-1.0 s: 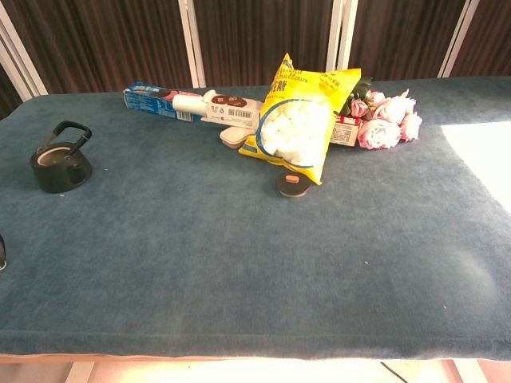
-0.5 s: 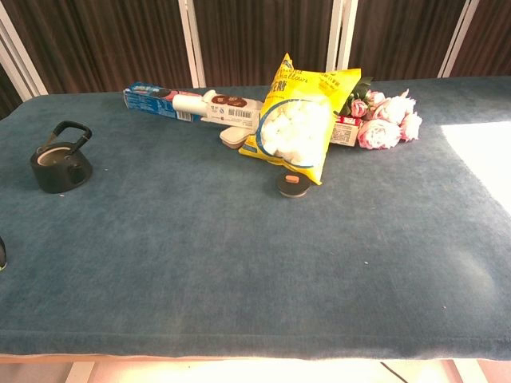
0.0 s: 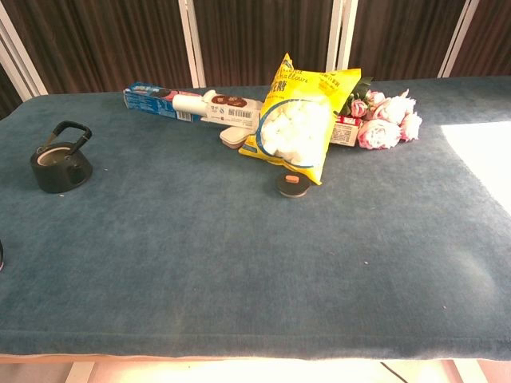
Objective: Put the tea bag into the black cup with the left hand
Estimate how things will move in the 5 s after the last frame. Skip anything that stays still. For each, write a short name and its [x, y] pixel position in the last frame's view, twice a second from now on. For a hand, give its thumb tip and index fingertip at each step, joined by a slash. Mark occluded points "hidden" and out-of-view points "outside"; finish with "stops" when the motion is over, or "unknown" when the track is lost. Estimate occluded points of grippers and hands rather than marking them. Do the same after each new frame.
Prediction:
tea bag with string and green tag: hidden hidden hidden hidden [62, 164] [50, 137] [51, 152] stops
left robot hand: [0, 264]/[0, 268] outside outside outside outside [3, 49]/[7, 44] [16, 94]/[19, 90] [30, 160]/[38, 150] [39, 210]/[57, 181] [29, 196]/[54, 141] [23, 185]/[44, 150]

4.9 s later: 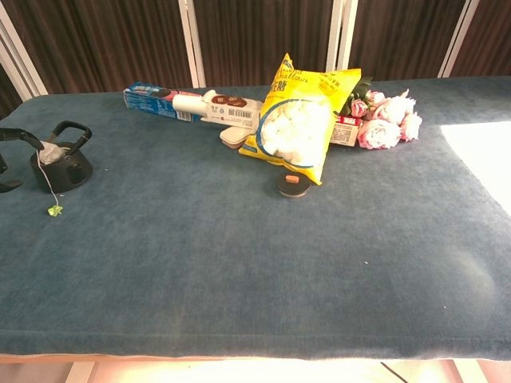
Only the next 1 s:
left robot hand: [22, 183]/[43, 148] [28, 192]/[49, 159] outside

